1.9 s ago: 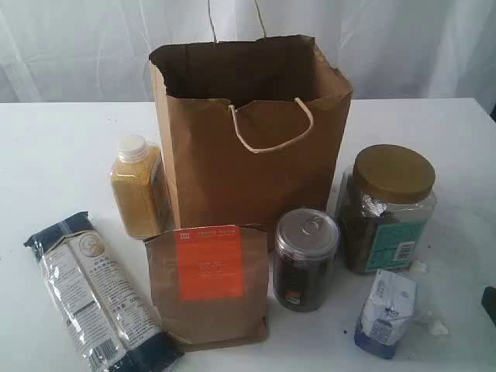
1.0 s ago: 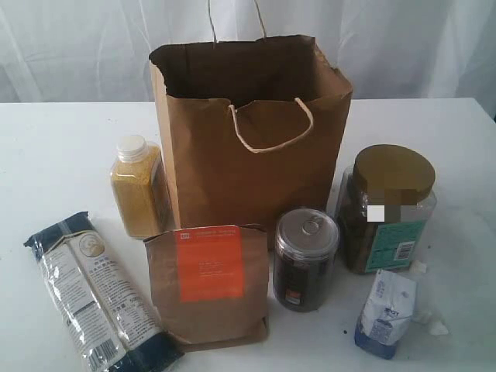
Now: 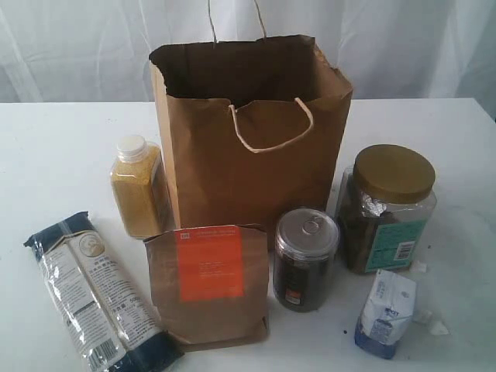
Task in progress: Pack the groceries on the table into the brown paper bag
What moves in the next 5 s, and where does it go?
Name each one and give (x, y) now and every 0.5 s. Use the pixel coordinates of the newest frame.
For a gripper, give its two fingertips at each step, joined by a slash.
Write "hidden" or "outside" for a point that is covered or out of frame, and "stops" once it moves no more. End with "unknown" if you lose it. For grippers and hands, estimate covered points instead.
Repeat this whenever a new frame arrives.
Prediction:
nut jar with gold lid: (386, 209) (386, 209) (386, 209) (386, 209) (386, 209) (386, 209) (386, 209) (386, 209) (387, 210) (398, 191) (429, 114)
robot's right gripper: outside outside outside (445, 143)/outside (388, 150)/(456, 126) (366, 177)/(438, 146) (365, 183)/(432, 153) (356, 191)/(420, 164) (355, 193)/(417, 169) (371, 171)/(435, 147) (416, 102)/(494, 71)

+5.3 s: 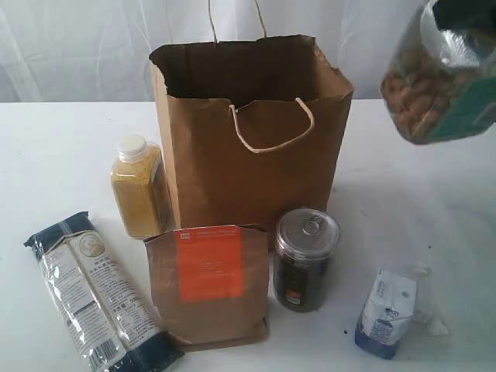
nut jar with gold lid: (448, 68) (383, 11) (333, 32) (285, 72) (287, 121) (299, 139) (297, 130) (287, 118) (286, 122) (288, 128) hidden
brown paper bag with handles: (251, 143) (251, 143) (251, 143) (251, 143) (253, 143) (270, 145) (275, 146) (274, 145) stops
robot's right gripper: outside outside outside (239, 33)/(303, 13) (243, 99)/(296, 76) (244, 118)/(295, 94) (247, 99)/(301, 74) (247, 117)/(302, 97) (241, 98)/(298, 78) (240, 109)/(296, 87) (240, 102)/(303, 79)

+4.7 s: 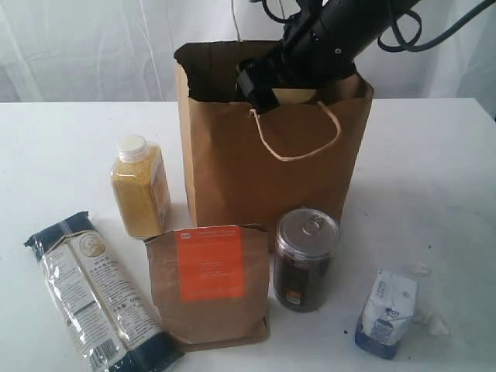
dark can with silver pull-tab lid: (305, 260) (305, 260) (305, 260) (305, 260) (305, 260) (305, 260) (305, 260) (305, 260) (305, 260) (309, 262) (320, 271)
robot's right gripper: (240, 110)/(297, 88) (243, 106)/(306, 82) (252, 40)/(329, 15) (382, 106)/(476, 63) (387, 290)/(462, 226) (295, 251)/(364, 220) (280, 244)/(347, 222) (266, 256)/(332, 234) (266, 251)/(328, 231) (276, 255)/(325, 239) (290, 262)/(342, 244)

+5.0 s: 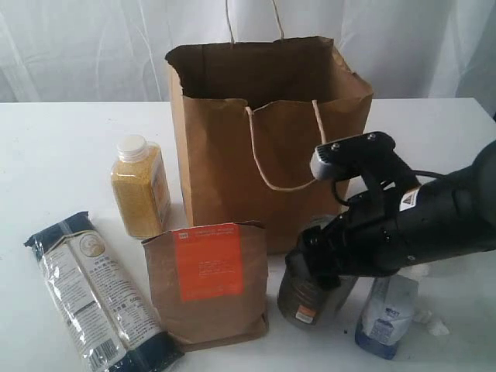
dark can with silver pull-tab lid: (320, 271) (323, 244) (341, 233) (321, 156) (300, 79) (292, 80) (295, 88) (298, 88) (301, 87) (308, 93) hidden
brown paper bag with handles: (269, 145) (269, 145) (269, 145) (269, 145) (269, 145) (269, 145) (269, 145) (269, 145) (269, 145) (269, 145) (279, 145)
robot's right gripper: (290, 262)/(342, 244) (294, 234)/(348, 215) (315, 230)/(371, 204) (378, 33)/(454, 1) (269, 41)/(325, 15) (252, 82)/(299, 56) (256, 83)/(303, 57) (272, 80)/(321, 55) (266, 78)/(318, 60) (258, 73)/(329, 53) (265, 42)/(343, 22)

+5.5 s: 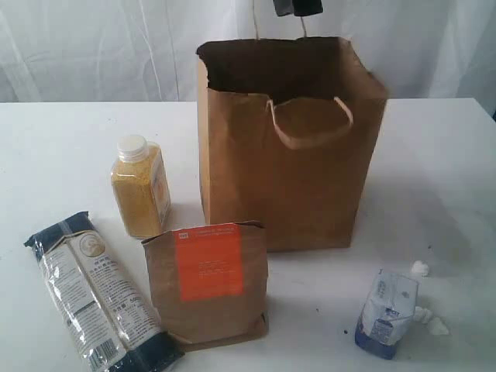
small blue and white carton: (386, 314) (386, 314) (386, 314) (386, 314) (386, 314) (386, 314) (386, 314) (386, 314) (410, 219) (434, 123) (393, 52)
robot's right gripper: (280, 5)/outside outside (424, 79)/outside (457, 189)/outside (440, 328)/outside (379, 313)/(456, 276) (345, 314)/(417, 285) (355, 315)/(397, 298) (372, 304)/(417, 285) (419, 159)/(476, 136) (352, 28)/(404, 5)

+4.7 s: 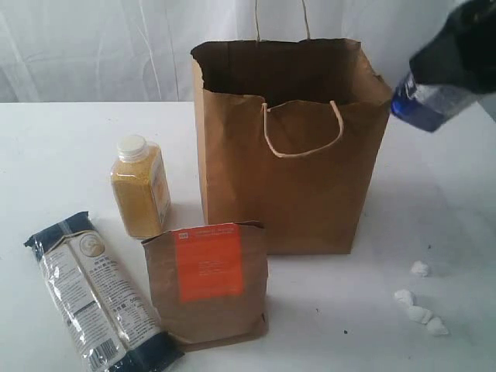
small blue and white carton: (443, 85) (359, 30) (327, 84) (321, 112) hidden hidden hidden hidden hidden hidden hidden
robot's right gripper: (412, 61)/(472, 39) (325, 22)/(375, 0) (297, 90)/(338, 71) (296, 120)/(335, 100) (291, 107)/(350, 79) (337, 38)/(383, 19) (455, 132)/(455, 132) (451, 259)/(476, 255) (413, 260)/(453, 257) (409, 278)/(433, 275) (427, 255)/(433, 255)

